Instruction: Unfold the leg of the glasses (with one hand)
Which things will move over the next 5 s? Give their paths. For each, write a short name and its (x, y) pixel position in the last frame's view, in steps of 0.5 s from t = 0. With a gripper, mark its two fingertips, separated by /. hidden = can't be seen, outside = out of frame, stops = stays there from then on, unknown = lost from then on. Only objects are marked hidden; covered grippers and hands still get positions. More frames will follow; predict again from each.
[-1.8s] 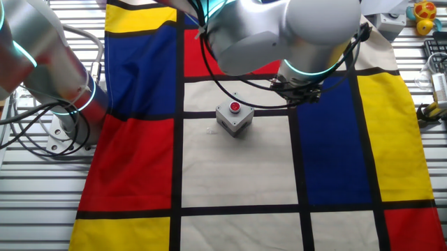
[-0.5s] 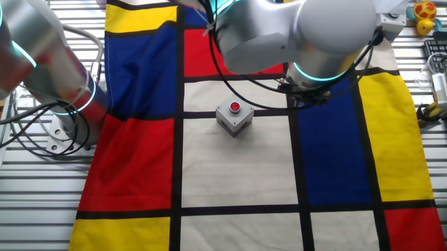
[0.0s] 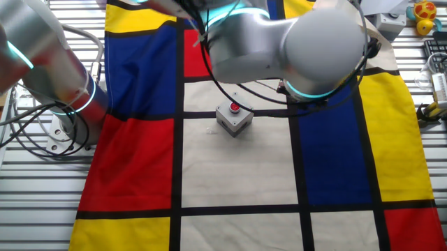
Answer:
black robot gripper: (282, 86)/(311, 91) (281, 82)/(309, 86) (287, 81)/(312, 85) (292, 79)/(314, 83) (298, 78)/(316, 81) (303, 80)/(316, 82) (307, 81)/(315, 83) (300, 93)/(308, 95) (297, 101)/(305, 102) (297, 102)/(305, 103) (295, 106)/(300, 107)

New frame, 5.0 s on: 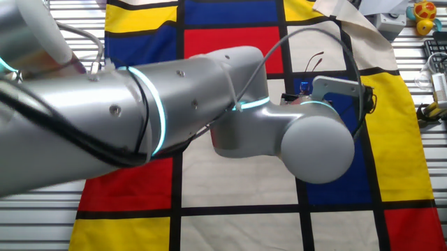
red-framed glasses: (306, 85) (307, 83) (307, 82) hidden hidden hidden hidden hidden (307, 96) stops
black robot gripper: (295, 106)/(300, 107) (302, 101)/(305, 102) (303, 99)/(305, 100) (303, 95)/(306, 96) (305, 89)/(307, 90) (307, 86)/(309, 87) (309, 85)/(312, 86) (311, 84)/(314, 85) (314, 83)/(317, 84) stops

